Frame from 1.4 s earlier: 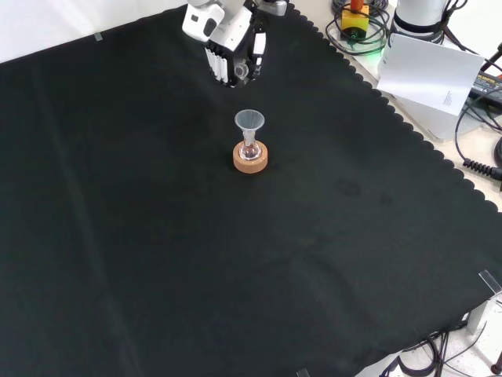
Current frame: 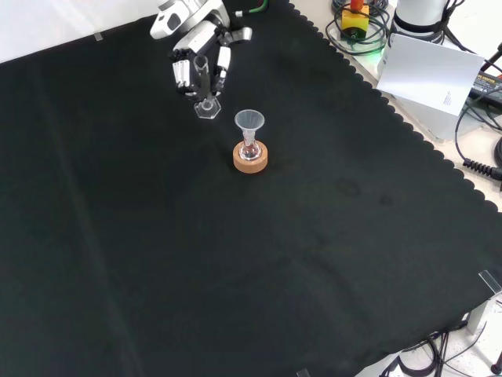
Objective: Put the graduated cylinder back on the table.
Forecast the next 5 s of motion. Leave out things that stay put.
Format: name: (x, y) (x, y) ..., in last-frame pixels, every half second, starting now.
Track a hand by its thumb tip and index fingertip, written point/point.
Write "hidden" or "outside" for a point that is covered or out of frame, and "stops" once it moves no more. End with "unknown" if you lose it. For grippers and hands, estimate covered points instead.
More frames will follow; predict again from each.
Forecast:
clear glass graduated cylinder: (205, 87) (189, 99) (187, 103) (186, 107) stops
five-fingered robot hand: (217, 94)/(197, 97) (202, 104)/(180, 105) (200, 109)/(179, 109) (198, 113)/(177, 114) (196, 117)/(177, 117) (197, 119)/(178, 120) (200, 119)/(178, 121) (205, 118)/(172, 122) (207, 109)/(161, 114) (208, 93)/(150, 93) (208, 65)/(147, 59)

